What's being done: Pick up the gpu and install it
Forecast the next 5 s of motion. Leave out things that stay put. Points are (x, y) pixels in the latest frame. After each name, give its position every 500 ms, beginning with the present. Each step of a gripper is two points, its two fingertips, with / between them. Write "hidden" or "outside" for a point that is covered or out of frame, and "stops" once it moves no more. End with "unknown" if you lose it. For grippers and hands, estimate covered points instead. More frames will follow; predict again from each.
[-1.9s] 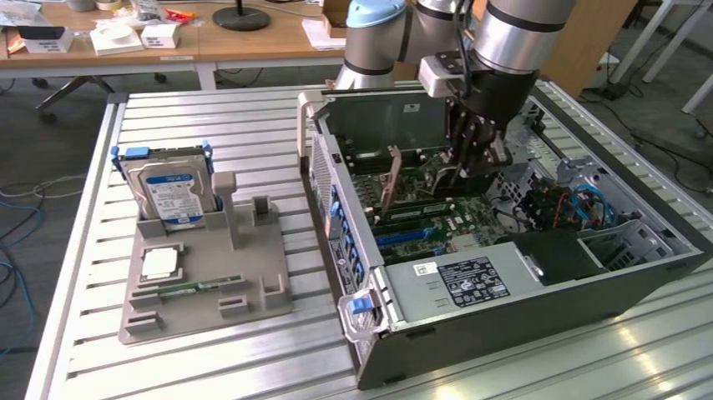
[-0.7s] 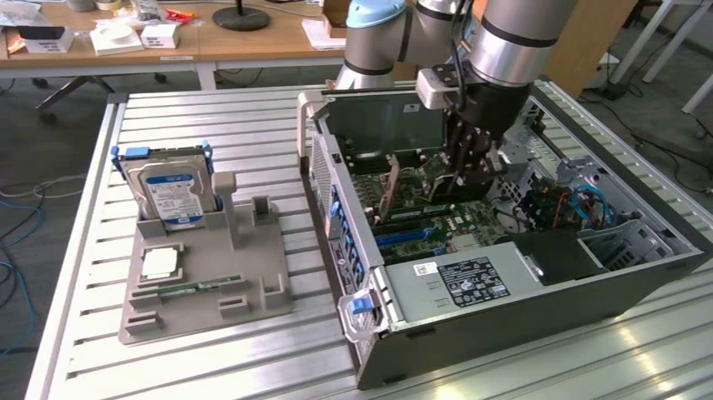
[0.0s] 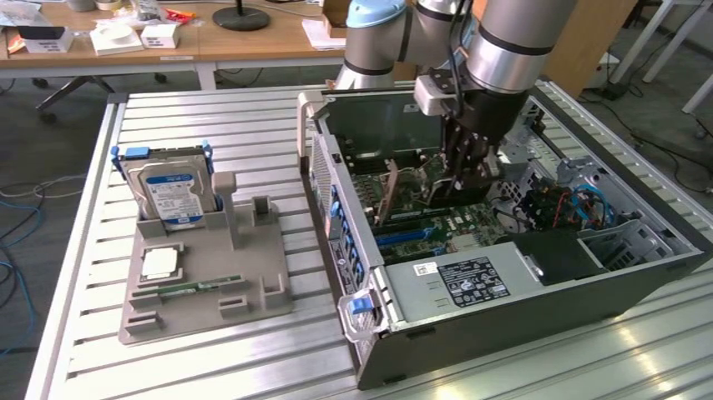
graphics card with metal bracket: (433, 197) (433, 198) (432, 200) (431, 200) (427, 202) (424, 205) (422, 207) (421, 208) (419, 210) stops
gripper: (448, 187)/(453, 195) (447, 190)/(452, 198) (447, 191)/(452, 199) (447, 192)/(451, 201) (442, 194)/(446, 203) (440, 196)/(444, 205) (438, 199)/(443, 207) (438, 199)/(442, 208) (436, 202)/(440, 210) stops

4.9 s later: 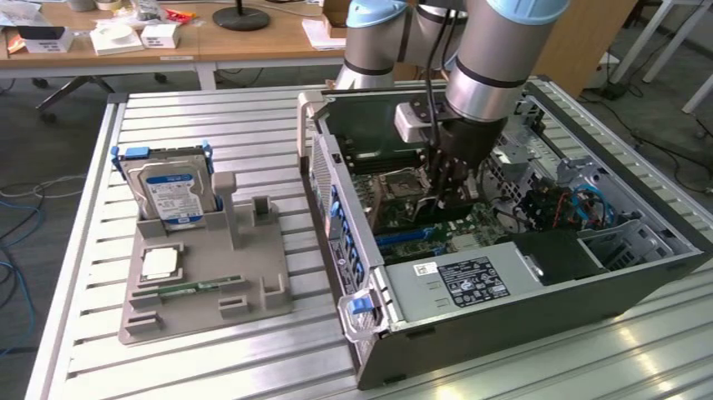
graphics card with metal bracket: (417, 212) (416, 213) (414, 214) (412, 214) (410, 215) (409, 216) (407, 216) stops
gripper: (433, 204)/(437, 213) (432, 206)/(436, 215) (430, 206)/(434, 215) (428, 207)/(432, 215) (428, 207)/(432, 216) (425, 208)/(429, 217) (424, 209)/(428, 217) stops

